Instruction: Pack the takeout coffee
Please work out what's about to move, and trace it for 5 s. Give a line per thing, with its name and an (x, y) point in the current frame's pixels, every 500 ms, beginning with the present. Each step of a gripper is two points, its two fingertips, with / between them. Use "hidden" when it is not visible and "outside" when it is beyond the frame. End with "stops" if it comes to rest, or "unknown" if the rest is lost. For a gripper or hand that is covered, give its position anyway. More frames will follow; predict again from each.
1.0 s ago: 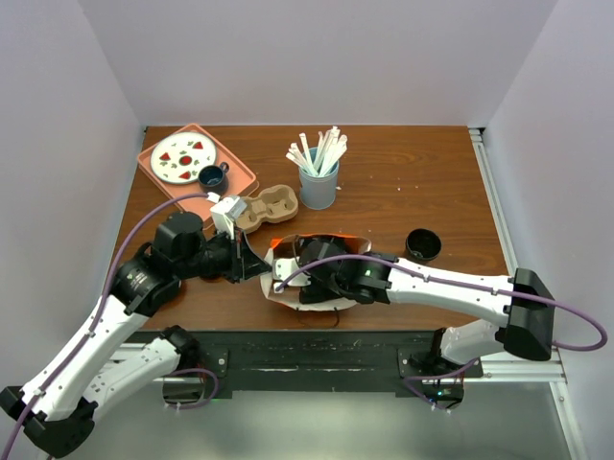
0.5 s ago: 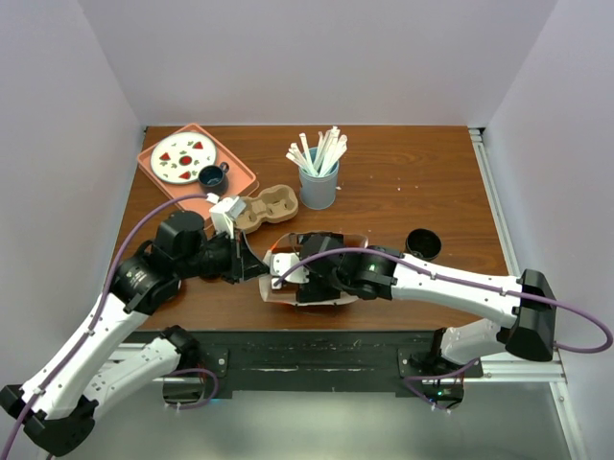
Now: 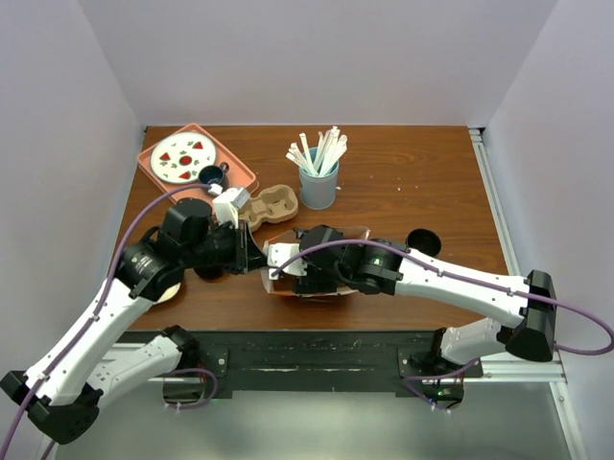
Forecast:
orange paper bag: (315, 262) (314, 254) (314, 248) (313, 244) stops
robot's left gripper: (270, 261)/(270, 261) (266, 252)/(272, 253) (266, 234)/(277, 236) (256, 223)/(271, 225) (235, 215)/(267, 219) (219, 220)/(252, 225) (210, 230)/(243, 232) (213, 231)/(245, 230) (219, 225)/(252, 222) stops
robot's right gripper: (316, 273)/(319, 241) (309, 257)/(314, 230) (301, 247)/(307, 221) (290, 239)/(295, 222) (264, 208)/(276, 188) (242, 151)/(264, 134) (294, 136)/(319, 124) (295, 138)/(319, 128) (295, 139)/(310, 133) (295, 138)/(306, 134) (299, 136)/(303, 134)

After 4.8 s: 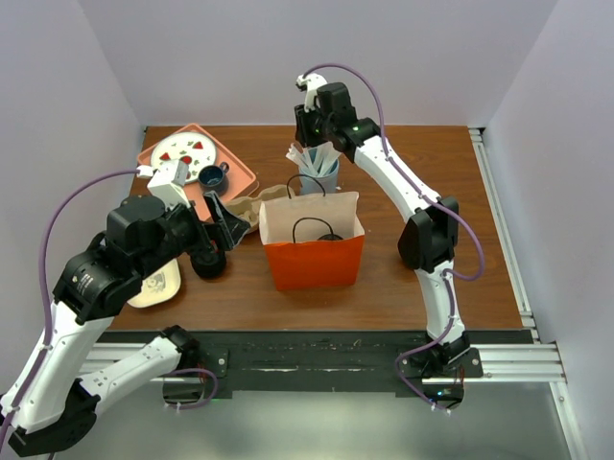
white wrapped straw: (311, 165) (310, 165) (319, 143) (328, 115) (341, 114) (336, 156) hidden (277, 239) stops
robot's left gripper: (215, 225)/(248, 223) (215, 225)/(248, 223) (215, 227)/(248, 225) (217, 224)/(249, 226) (218, 223)/(250, 228) (222, 222)/(254, 229) (219, 223)/(251, 230) (222, 213)/(254, 220) (220, 203)/(251, 211) stops
robot's right gripper: (297, 137)/(304, 134) (302, 135)/(302, 135) (306, 115)/(306, 115) (328, 62)/(328, 62) (359, 59)/(359, 59) (348, 112)/(348, 112) (291, 175)/(295, 169) (305, 187)/(337, 168) (366, 185)/(401, 191) (367, 193)/(402, 199) (365, 190)/(400, 196)

